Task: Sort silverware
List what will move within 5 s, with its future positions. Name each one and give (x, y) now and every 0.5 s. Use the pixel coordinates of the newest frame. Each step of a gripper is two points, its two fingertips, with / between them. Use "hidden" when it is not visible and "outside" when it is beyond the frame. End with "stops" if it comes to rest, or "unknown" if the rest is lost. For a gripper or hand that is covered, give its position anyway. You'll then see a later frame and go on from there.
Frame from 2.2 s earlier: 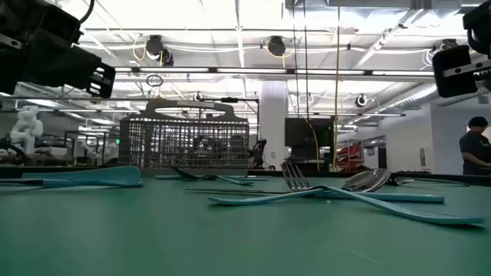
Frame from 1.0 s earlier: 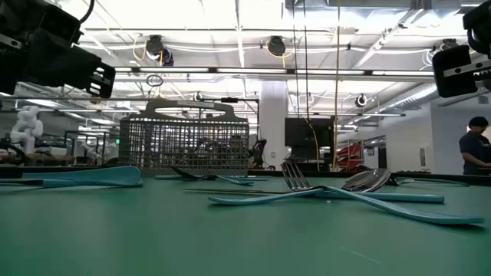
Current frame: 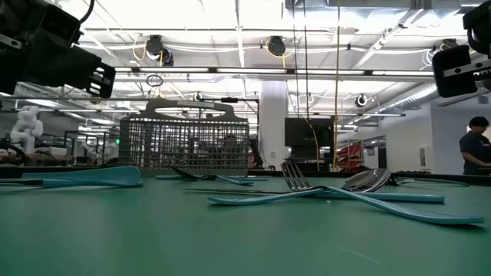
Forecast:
teal-handled knife: (61, 178) (61, 178) (61, 178) (61, 178) (61, 178) (61, 178) (61, 178) (61, 178) (61, 178) (63, 178) (70, 170)
robot's left gripper: (99, 61)/(95, 59) (107, 60)/(104, 59) (141, 53)/(140, 51) (151, 42)/(150, 40) (145, 33)/(144, 31) (88, 45)/(86, 41) (3, 134)/(2, 132) (31, 158)/(31, 153) (42, 167)/(42, 162) (26, 202)/(22, 204) (26, 199)/(25, 199)
robot's right gripper: outside (472, 40)/(472, 40) (379, 26)/(379, 26) (367, 17)/(367, 17) (330, 8)/(325, 14) (313, 46)/(305, 53) (320, 27)/(310, 37) (321, 31)/(311, 40) stops

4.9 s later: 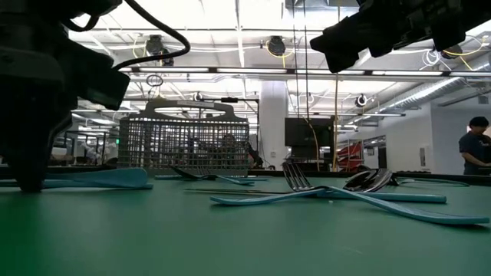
teal-handled knife: (66, 179) (86, 134) (150, 22) (157, 61) (148, 75) (142, 87) (148, 77) (167, 60) (191, 53) (192, 67) (203, 57)
robot's left gripper: (23, 203)/(22, 204) (75, 122)/(74, 119) (187, 20)/(187, 14) (177, 65)/(179, 62) (141, 52)/(144, 51) (149, 96)/(151, 96) (146, 81)/(148, 81) (211, 57)/(213, 53) (188, 47)/(187, 43) (191, 71)/(191, 68) (199, 51)/(199, 48)
robot's right gripper: (322, 34)/(312, 43) (323, 35)/(312, 44) (325, 41)/(314, 49) (334, 51)/(322, 59) (333, 45)/(321, 53) (334, 48)/(322, 57) (337, 49)/(324, 57) (336, 47)/(323, 55) (329, 27)/(316, 37) outside/(305, 10) (279, 36)/(280, 34)

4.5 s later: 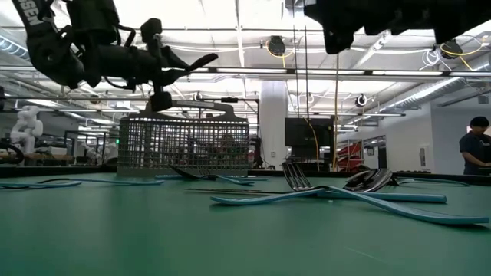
teal-handled knife: (192, 67) (203, 57) (213, 48) (203, 31) (175, 28) (156, 49) (148, 74) (153, 99) (157, 124) (160, 139) (160, 139)
robot's left gripper: (191, 71)/(191, 68) (199, 51)/(199, 48) (217, 47)/(217, 42) (205, 33)/(206, 29) (175, 25)/(176, 27) (158, 54)/(155, 56) (152, 75)/(149, 75) (160, 98)/(157, 98) (166, 101)/(153, 104) (170, 85)/(157, 90) (165, 69)/(157, 79)
robot's right gripper: outside/(305, 10) (279, 36)/(280, 34) (261, 57)/(260, 43) (261, 52)/(261, 40) (261, 53)/(261, 41) (261, 55)/(261, 44) (261, 55)/(261, 44) (261, 56)/(261, 44) (261, 58)/(262, 48) (263, 55)/(264, 44) (271, 42)/(273, 33)

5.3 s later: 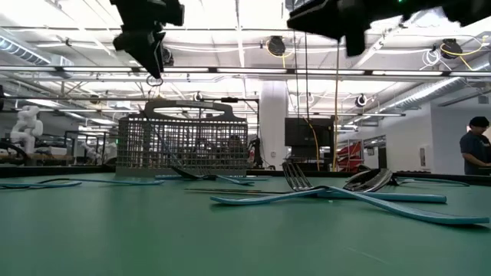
teal-handled fork: (377, 200) (377, 200) (377, 200) (377, 200) (377, 200) (376, 200) (376, 200) (364, 199) (356, 197) stops
robot's left gripper: (163, 72)/(160, 78) (177, 51)/(173, 45) (234, 120)/(227, 118) (278, 154)/(275, 156) (283, 189)/(281, 192) (287, 192)/(287, 197) (273, 221)/(271, 226) (284, 203)/(284, 203) (285, 201)/(285, 201) stops
robot's right gripper: (289, 23)/(292, 17) (316, 4)/(316, 10) (398, 74)/(384, 84) (461, 108)/(436, 116) (446, 108)/(423, 115) (445, 108)/(422, 114) (444, 108)/(422, 114) (445, 108)/(423, 114) (429, 133)/(413, 135) (417, 184)/(407, 180) (414, 209)/(407, 204)

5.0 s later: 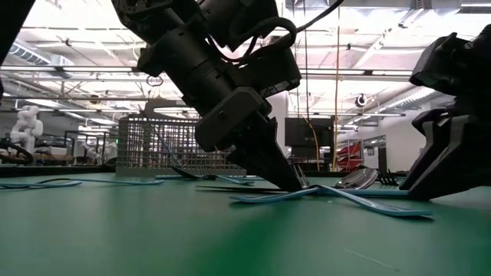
teal-handled knife: (316, 191) (305, 192) (306, 193) (311, 193) (315, 193) (319, 194) (322, 194) (323, 194) (331, 194) (348, 195) (345, 195)
teal-handled fork: (355, 197) (346, 197) stops
robot's left gripper: (287, 199)/(287, 202) (284, 167)/(282, 170) (275, 172)/(273, 176) (275, 173)/(272, 180) (275, 172)/(271, 181) (270, 176)/(266, 185) (257, 184)/(250, 194) (218, 186)/(207, 194) (215, 168)/(211, 168) (237, 148)/(234, 147) (239, 146)/(237, 144)
robot's right gripper: (414, 209)/(407, 204) (411, 210)/(411, 210) (409, 211)/(409, 211) (413, 189)/(413, 189) (420, 201)/(403, 194) (427, 223)/(422, 220) (425, 219)/(425, 219) (427, 219)/(427, 219) (427, 218)/(427, 218) (436, 169)/(436, 169) (457, 195)/(457, 195)

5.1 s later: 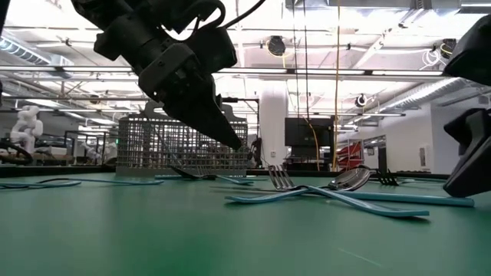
teal-handled knife: (344, 195) (343, 194) (345, 197) (323, 195) (301, 193) stops
teal-handled fork: (343, 197) (342, 197) (341, 197) (323, 196) (305, 194) stops
teal-handled spoon: (302, 189) (302, 189) (302, 189) (287, 188) (273, 186) stops
robot's left gripper: (239, 146)/(237, 144) (249, 130)/(246, 125) (241, 143)/(235, 139) (248, 173)/(241, 175) (223, 129)/(223, 128) (180, 154)/(179, 155) (176, 165)/(174, 168) (191, 165)/(187, 170) (200, 165)/(201, 167) (200, 176)/(201, 179) (197, 185)/(198, 187)
robot's right gripper: (456, 201)/(456, 201) (462, 219)/(462, 219) (456, 203)/(456, 203) (390, 194)/(390, 194) (381, 192)/(381, 192) stops

